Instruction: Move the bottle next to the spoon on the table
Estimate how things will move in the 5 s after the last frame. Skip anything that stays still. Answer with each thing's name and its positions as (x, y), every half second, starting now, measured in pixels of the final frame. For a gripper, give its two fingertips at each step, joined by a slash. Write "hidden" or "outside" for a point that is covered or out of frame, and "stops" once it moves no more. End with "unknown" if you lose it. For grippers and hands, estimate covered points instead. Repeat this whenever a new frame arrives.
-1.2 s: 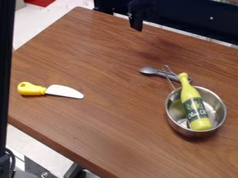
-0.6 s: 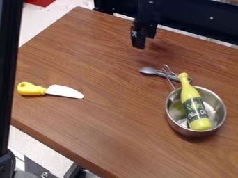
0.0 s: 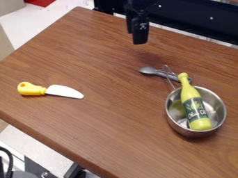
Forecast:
yellow-green olive oil bottle: (193, 104) (193, 104) (193, 104) (193, 104) (193, 104) (193, 104) (195, 105) (196, 106) (197, 104) (197, 91) (170, 79)
black robot gripper: (140, 43)/(131, 33) (150, 59)/(127, 47) (180, 82)/(148, 75) (204, 101)/(165, 98) (208, 106)/(170, 103) (211, 111)/(174, 109) (212, 115)/(179, 113) (209, 118)/(184, 116) (211, 114)/(184, 113) (212, 102)/(183, 100) (181, 90)/(158, 84)

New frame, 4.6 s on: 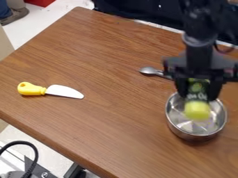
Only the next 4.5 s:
yellow-green olive oil bottle: (197, 88) (163, 76) (136, 65) (121, 56) (121, 58) (125, 63) (127, 67) stops
black robot gripper: (212, 100)/(183, 97) (174, 87)/(151, 81) (142, 75)/(126, 67) (126, 65)/(113, 57) (125, 66)/(112, 58) (130, 72)/(114, 64) (132, 76)/(115, 67) (133, 73)/(115, 64) (134, 63)/(117, 53) (135, 55)/(118, 43)

